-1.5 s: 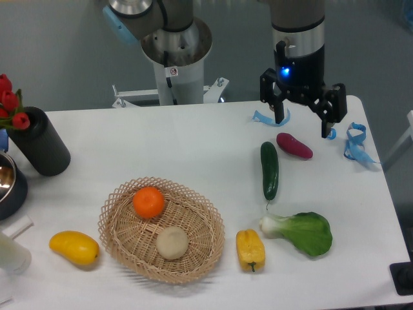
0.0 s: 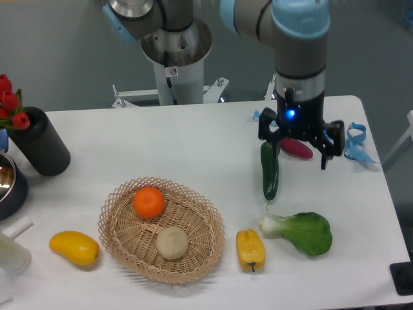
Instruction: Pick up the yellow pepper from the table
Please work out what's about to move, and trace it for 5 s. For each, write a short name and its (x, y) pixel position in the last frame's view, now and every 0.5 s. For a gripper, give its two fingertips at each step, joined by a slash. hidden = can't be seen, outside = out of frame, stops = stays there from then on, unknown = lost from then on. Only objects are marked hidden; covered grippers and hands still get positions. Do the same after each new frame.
yellow pepper: (250, 250) (250, 250) (250, 250) (250, 250) (250, 250) (250, 250) (250, 250) (250, 250) (252, 250) (259, 248) (264, 239)
gripper: (322, 165)/(278, 154) (325, 198)/(281, 190) (313, 216)/(272, 215) (305, 229)/(266, 233) (293, 241)/(255, 247) (284, 247)/(247, 252) (276, 250)/(240, 255) (275, 250)/(239, 255) (273, 251)/(241, 255) (267, 253)/(247, 255) (282, 245)/(262, 244)

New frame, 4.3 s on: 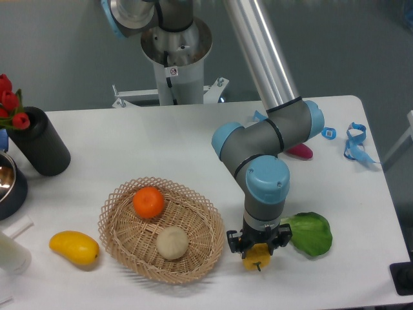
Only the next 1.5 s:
yellow pepper: (256, 249) (265, 247) (262, 222) (263, 188)
gripper: (269, 252)/(245, 255) (275, 253)/(255, 254) (274, 226)/(253, 222) (276, 192)/(254, 187)

